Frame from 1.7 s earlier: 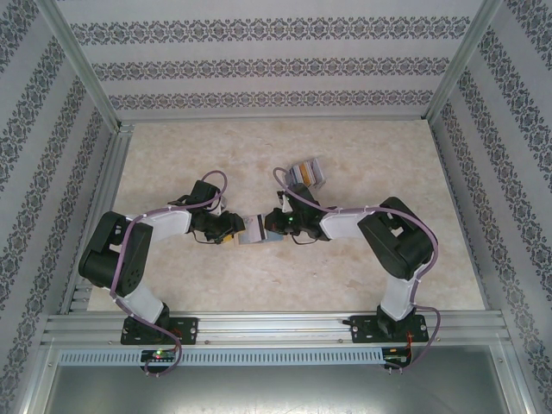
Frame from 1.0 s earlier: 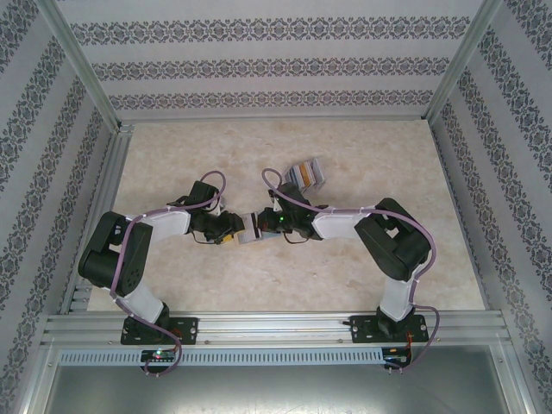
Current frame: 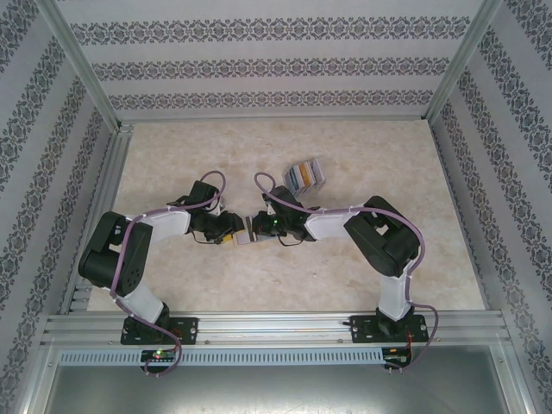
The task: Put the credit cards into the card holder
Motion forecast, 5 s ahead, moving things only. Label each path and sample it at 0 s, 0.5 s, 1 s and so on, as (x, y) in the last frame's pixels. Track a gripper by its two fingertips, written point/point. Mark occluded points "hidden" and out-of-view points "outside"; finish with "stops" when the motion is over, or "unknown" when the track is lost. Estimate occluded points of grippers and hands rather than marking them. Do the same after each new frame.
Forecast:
white credit card with black stripe: (244, 229) (247, 229) (248, 229) (248, 229) (248, 229) (250, 229) (255, 228) (258, 228) hidden hidden hidden
robot's left gripper: (235, 236)/(244, 230) (234, 236)/(244, 230) (233, 233)/(243, 228) (233, 232)/(242, 226) (233, 231)/(243, 226) (236, 233)/(245, 228) (240, 233)/(249, 228) (247, 231)/(256, 227) (217, 217)/(226, 212) (217, 214)/(226, 210) (236, 200)/(245, 197)
robot's right gripper: (253, 227)/(254, 227) (251, 221)/(256, 222) (279, 211)/(288, 211) (296, 223)/(307, 224) (289, 222)/(295, 222) (292, 219)/(293, 219) (280, 213)/(281, 214) (255, 213)/(256, 213) (236, 224)/(237, 224) (232, 220)/(243, 221) (272, 192)/(283, 194)

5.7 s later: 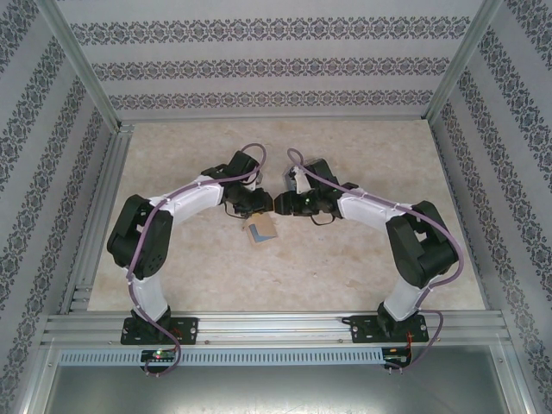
tan card holder: (261, 224) (260, 229) (258, 233) (258, 234) (286, 216) (298, 214) (291, 222) (288, 225) (284, 228) stops
robot's left gripper: (262, 212)/(271, 210) (249, 230)/(254, 229) (249, 232)/(249, 232) (246, 233)/(247, 233) (222, 230)/(232, 226) (224, 229)/(231, 226) (222, 226)/(229, 223) (227, 223)/(233, 220) (240, 221)/(249, 217) (258, 224)/(268, 221) (260, 225)/(270, 222)
robot's right gripper: (275, 208)/(286, 209) (269, 217)/(280, 217) (257, 227)/(267, 228) (256, 231)/(258, 231) (285, 206)/(288, 206) (307, 210)/(311, 208) (277, 228)/(288, 217) (270, 218)/(286, 209) (303, 208)/(317, 207) (304, 214)/(315, 215) (302, 219)/(311, 219)

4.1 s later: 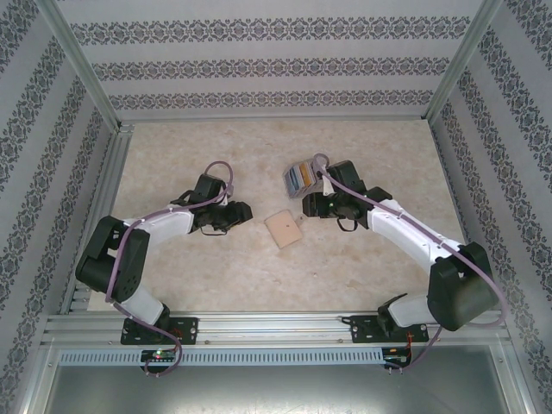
robot's left gripper: (242, 222)/(252, 217) (259, 226)/(269, 223) (260, 225)/(271, 221) (262, 227)/(273, 224) (263, 226)/(273, 223) (269, 216)/(280, 213) (269, 213)/(279, 210) (259, 236)/(270, 233) (262, 235)/(272, 231) stops
robot's right gripper: (306, 207)/(320, 206) (303, 217)/(314, 218) (302, 218)/(311, 219) (302, 220)/(308, 220) (302, 216)/(305, 217) (304, 223)/(305, 223) (301, 227)/(302, 227) (293, 224)/(294, 225) stops

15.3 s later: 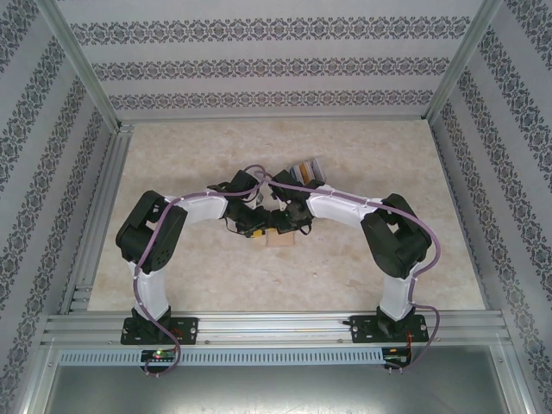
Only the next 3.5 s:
robot's left gripper: (265, 234)/(274, 230) (261, 227)/(272, 224) (228, 200)/(242, 196) (171, 194)/(200, 181) (139, 214)/(169, 202) (147, 207)/(177, 200) (168, 197)/(196, 199) (169, 195)/(197, 197)
robot's right gripper: (283, 229)/(285, 229) (281, 223)/(290, 221) (307, 201)/(323, 198) (360, 182)/(393, 187) (374, 191)/(407, 198) (364, 190)/(395, 193) (355, 192)/(385, 192) (357, 187)/(387, 187)

